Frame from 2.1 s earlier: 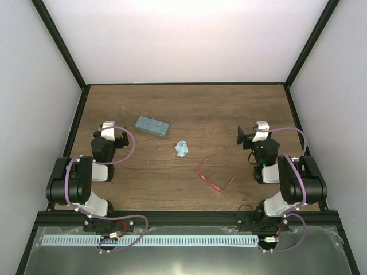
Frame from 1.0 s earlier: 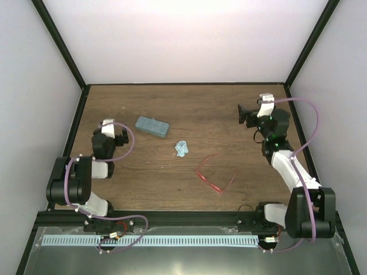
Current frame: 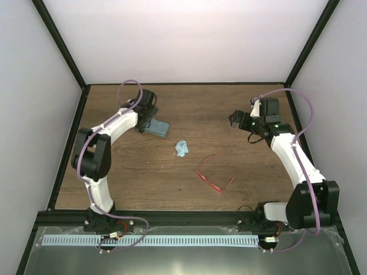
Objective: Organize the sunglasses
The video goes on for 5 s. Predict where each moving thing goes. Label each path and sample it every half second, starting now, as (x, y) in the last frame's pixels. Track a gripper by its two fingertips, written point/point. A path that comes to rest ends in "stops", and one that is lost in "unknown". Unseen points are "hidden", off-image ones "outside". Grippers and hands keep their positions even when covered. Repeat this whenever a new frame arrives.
blue-grey glasses case with green lining: (152, 127) (152, 127) (152, 127) (153, 126) (155, 123) (155, 123) (156, 122) (157, 123) (157, 136) (159, 153) (158, 155)
robot's left gripper: (141, 125)/(151, 111) (150, 127)/(158, 112) (146, 129)/(155, 113) (146, 129)/(155, 114) (148, 124)/(153, 116) (146, 126)/(155, 115) (148, 123)/(157, 112) (148, 125)/(156, 117) (152, 138)/(164, 133) (151, 156)/(165, 151) (145, 149)/(164, 142)
robot's right gripper: (230, 117)/(248, 122) (230, 119)/(248, 124) (231, 123)/(249, 128) (231, 124)/(249, 129) (231, 126)/(249, 132) (230, 126)/(248, 132) (231, 126)/(249, 132) (230, 127)/(247, 133) (227, 127)/(244, 133) (215, 132)/(232, 136) (190, 138)/(209, 138)

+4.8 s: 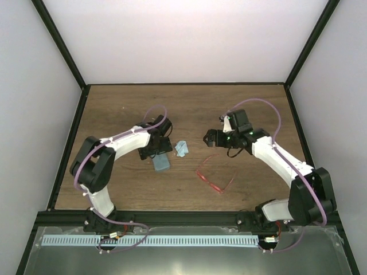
blue-grey glasses case with green lining: (158, 155) (158, 155) (158, 155) (158, 155) (159, 155) (159, 153) (160, 136) (163, 123) (164, 124) (165, 126) (167, 128)
robot's left gripper: (148, 155)/(166, 149) (121, 162)/(138, 151) (119, 171)/(134, 157) (118, 170)/(133, 157) (116, 168)/(132, 155) (116, 166)/(131, 154) (131, 149)/(142, 138) (142, 129)/(152, 122) (145, 133)/(154, 127) (148, 137)/(158, 131) (152, 138)/(161, 132)
robot's right gripper: (204, 139)/(222, 141) (159, 142)/(179, 138) (153, 155)/(171, 149) (152, 156)/(170, 150) (150, 155)/(167, 149) (152, 155)/(166, 149) (155, 122)/(170, 121) (156, 127)/(168, 126) (155, 126)/(166, 126) (158, 124)/(168, 124) (161, 125)/(171, 125)

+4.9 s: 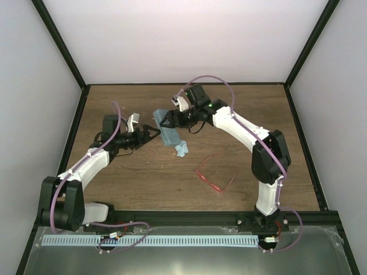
blue-grey glasses case with green lining: (167, 128) (169, 127) (170, 126) (167, 130) (163, 133) (162, 146) (162, 150) (164, 151) (164, 149) (164, 145) (161, 142)
light blue cleaning cloth: (182, 148) (182, 148) (182, 148) (182, 148) (182, 148) (182, 148) (182, 148) (182, 148) (183, 147) (185, 144) (186, 142)
robot's left gripper: (151, 138)/(161, 132) (154, 137)/(163, 131) (156, 135)/(165, 129) (155, 141)/(166, 134) (151, 142)/(164, 135) (134, 159)/(150, 151) (133, 156)/(149, 149) (137, 140)/(151, 136) (147, 140)/(156, 140) (150, 140)/(150, 140) (142, 147)/(142, 147)
robot's right gripper: (160, 125)/(171, 125) (161, 124)/(172, 124) (163, 123)/(174, 123) (164, 120)/(174, 121) (160, 125)/(169, 126) (157, 140)/(165, 143) (158, 143)/(167, 146) (160, 142)/(172, 142) (161, 138)/(173, 138) (161, 137)/(173, 136) (165, 135)/(179, 134)

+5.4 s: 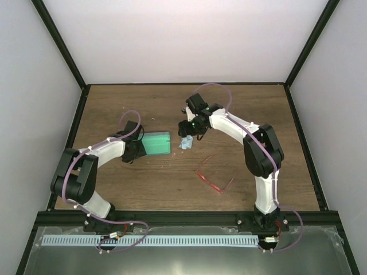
red sunglasses: (214, 176) (214, 176) (214, 176) (214, 176) (224, 169) (233, 162) (238, 161) (241, 159) stops
robot's left gripper: (133, 156)/(142, 152) (132, 150)/(151, 145) (185, 148)/(199, 154) (201, 156)/(211, 163) (206, 161)/(207, 162) (223, 149)/(223, 149) (224, 149)/(230, 151) (194, 137)/(206, 138) (155, 136)/(166, 134) (144, 136)/(155, 133) (144, 136)/(154, 134)
robot's right gripper: (179, 135)/(191, 133) (194, 147)/(208, 145) (229, 146)/(242, 155) (231, 144)/(243, 153) (231, 144)/(244, 152) (238, 122)/(250, 132) (238, 121)/(251, 131) (234, 122)/(245, 128) (192, 138)/(202, 139) (182, 138)/(191, 138) (184, 140)/(193, 139)

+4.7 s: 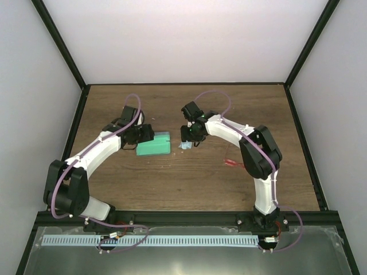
light blue cleaning cloth: (186, 142) (186, 142) (186, 142) (189, 142) (192, 145) (194, 148) stops
robot's left gripper: (143, 136)/(154, 134) (143, 136)/(154, 134) (142, 138)/(153, 136) (143, 139)/(154, 137) (145, 140)/(156, 138) (149, 142)/(160, 140) (147, 146)/(158, 144) (145, 148)/(156, 146) (144, 150)/(155, 148) (143, 154)/(154, 151) (142, 155)/(153, 153)
robot's right gripper: (182, 139)/(192, 138) (184, 141)/(193, 140) (186, 144)/(190, 144) (189, 138)/(189, 138) (198, 144)/(199, 144) (196, 139)/(204, 139) (185, 144)/(192, 142) (183, 153)/(189, 150) (181, 146)/(187, 143) (183, 149)/(188, 146) (185, 147)/(185, 147)

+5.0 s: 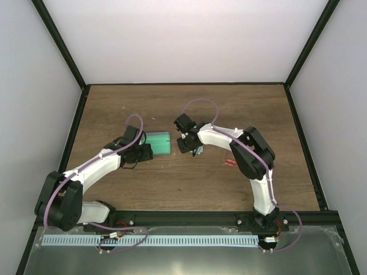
light blue cleaning cloth: (195, 148) (194, 148) (196, 149) (196, 151) (187, 145) (197, 143) (191, 155) (192, 163) (192, 163) (192, 163) (194, 160)
robot's left gripper: (142, 155)/(153, 153) (142, 155)/(153, 152) (143, 156)/(154, 153) (144, 155)/(155, 152) (145, 152)/(157, 148) (154, 152)/(165, 150) (157, 152)/(168, 150) (160, 157)/(173, 155) (163, 159)/(176, 156) (161, 161)/(174, 158) (159, 163)/(171, 160)
robot's right gripper: (185, 147)/(185, 147) (180, 140)/(181, 139) (187, 149)/(192, 146) (192, 153)/(192, 153) (189, 144)/(189, 144) (198, 141)/(198, 141) (193, 151)/(193, 151) (195, 160)/(201, 158) (189, 158)/(195, 155) (190, 161)/(196, 158) (195, 157)/(195, 157)

